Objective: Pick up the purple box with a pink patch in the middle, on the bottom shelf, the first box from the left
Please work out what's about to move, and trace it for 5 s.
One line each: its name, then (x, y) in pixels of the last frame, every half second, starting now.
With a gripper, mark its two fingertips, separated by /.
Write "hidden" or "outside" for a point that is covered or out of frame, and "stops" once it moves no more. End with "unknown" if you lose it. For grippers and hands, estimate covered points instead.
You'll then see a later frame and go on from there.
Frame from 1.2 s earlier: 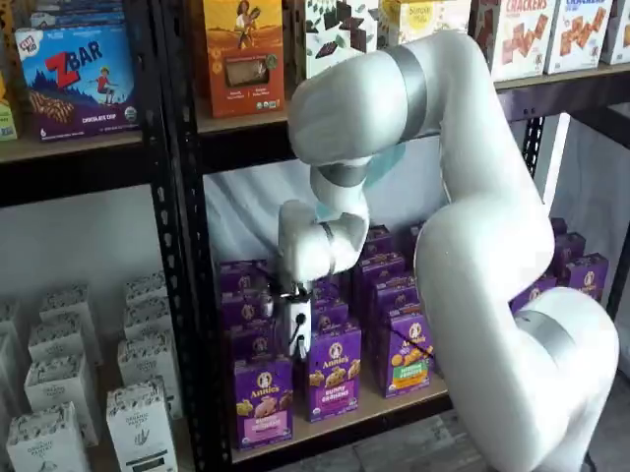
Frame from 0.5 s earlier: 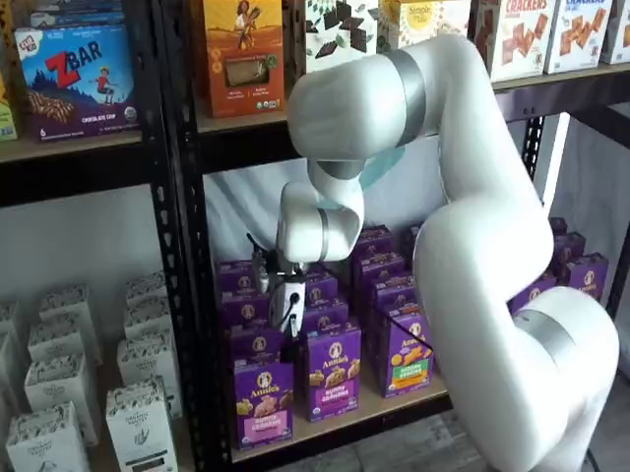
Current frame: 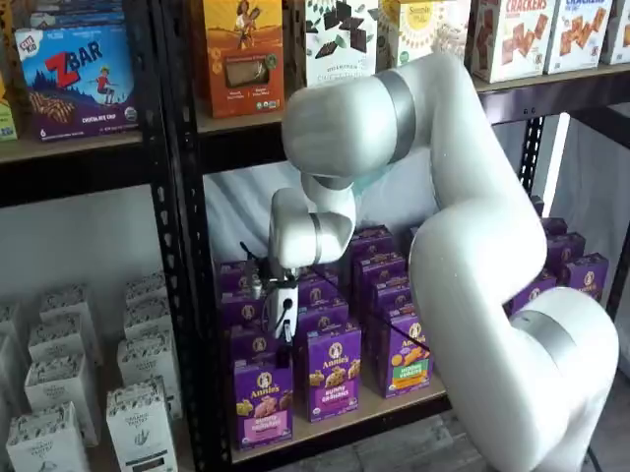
white gripper with black fingers: (282, 367)/(279, 347) (283, 377)/(278, 357) (285, 387)/(278, 367) (283, 395)/(277, 375) (283, 397)/(277, 380) (282, 397)/(278, 384) (281, 397)/(277, 386) (281, 397)/(277, 387) (281, 396)/(277, 386) (284, 394)/(280, 384) (287, 393)/(284, 383)

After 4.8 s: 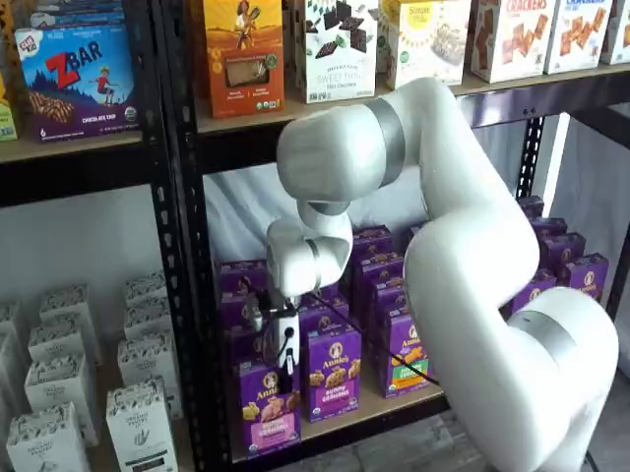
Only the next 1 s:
white gripper with black fingers: (285, 393)/(282, 383) (290, 391)/(286, 382) (298, 388)/(294, 379)

